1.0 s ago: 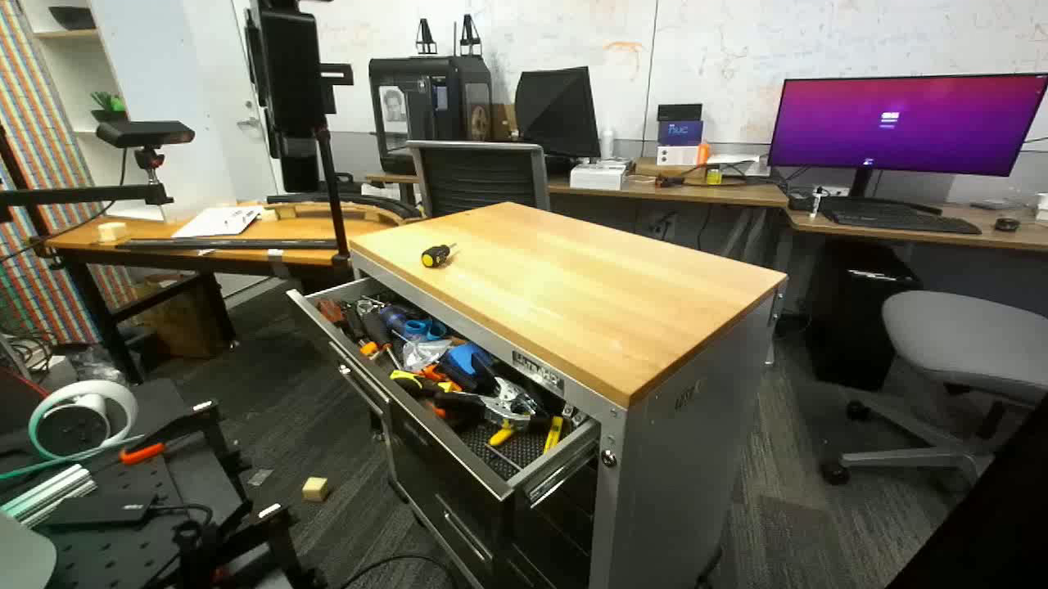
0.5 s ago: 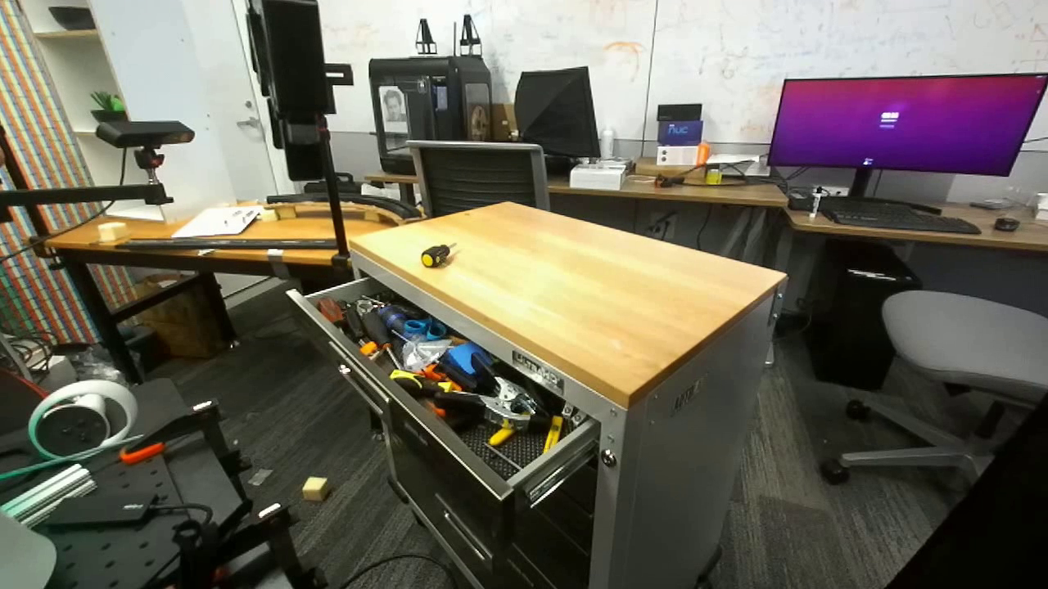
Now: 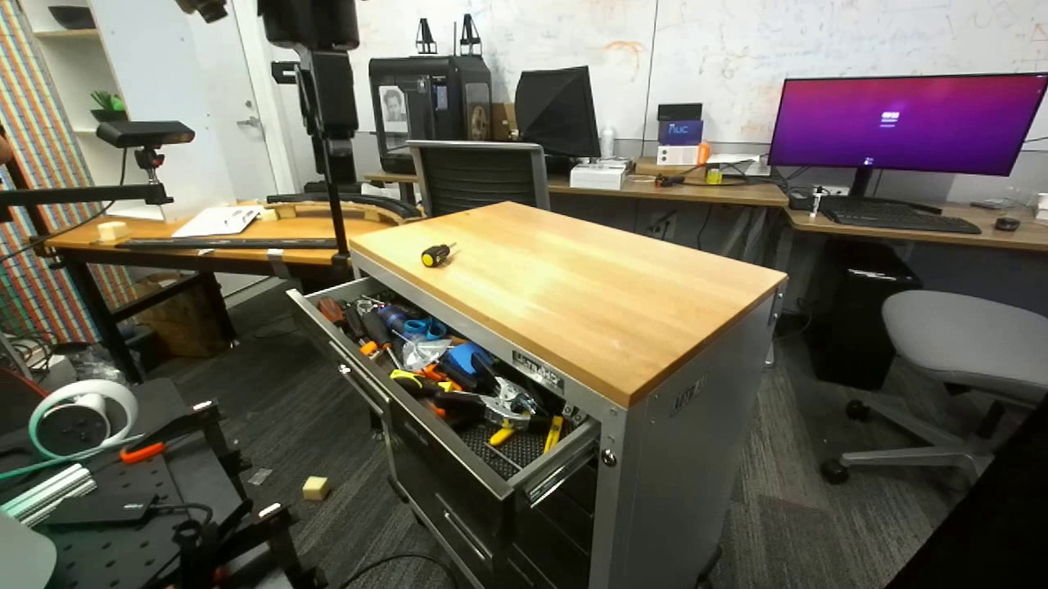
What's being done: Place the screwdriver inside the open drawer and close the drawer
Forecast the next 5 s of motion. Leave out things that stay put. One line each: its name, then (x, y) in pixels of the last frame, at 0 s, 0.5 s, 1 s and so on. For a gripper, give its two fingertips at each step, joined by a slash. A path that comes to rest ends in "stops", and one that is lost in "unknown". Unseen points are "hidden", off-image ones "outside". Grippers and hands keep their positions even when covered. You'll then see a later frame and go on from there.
gripper: (345, 184)/(330, 176) (379, 196)/(355, 199) (419, 229)/(393, 225) (436, 243)/(411, 238) (441, 258)/(418, 249) (438, 268)/(422, 260) (430, 281)/(408, 266) (437, 287)/(423, 270) (437, 266)/(434, 248) (431, 249)/(434, 228) (434, 262)/(436, 238)

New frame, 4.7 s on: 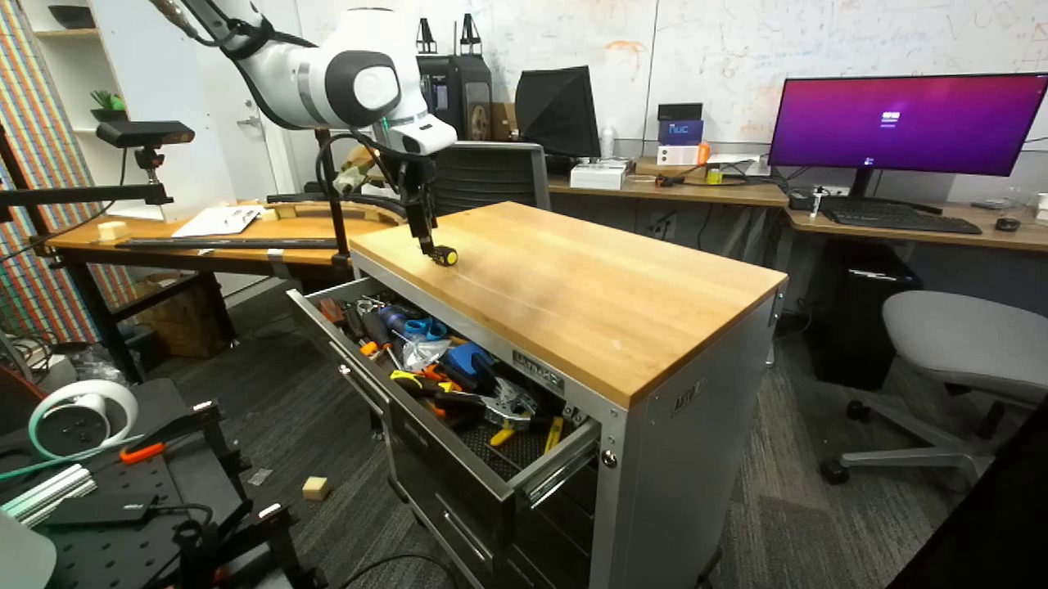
stubby black and yellow screwdriver: (442, 255) (443, 257) (435, 261) (423, 269) (399, 308) (375, 346) (378, 354) (380, 357) (391, 352) hidden hidden
metal tool drawer: (442, 389) (442, 389) (442, 389) (442, 389) (442, 389) (442, 389) (442, 389) (442, 389) (450, 387) (469, 380) (488, 369)
gripper: (430, 253)/(432, 230) (442, 267)/(444, 247) (449, 267)/(450, 255) (433, 277)/(434, 269) (394, 328)/(397, 319) (377, 348)/(376, 340) (311, 403)/(301, 396) (313, 421)/(310, 420) (354, 403)/(353, 403) (391, 379)/(390, 379) (424, 354)/(424, 354)

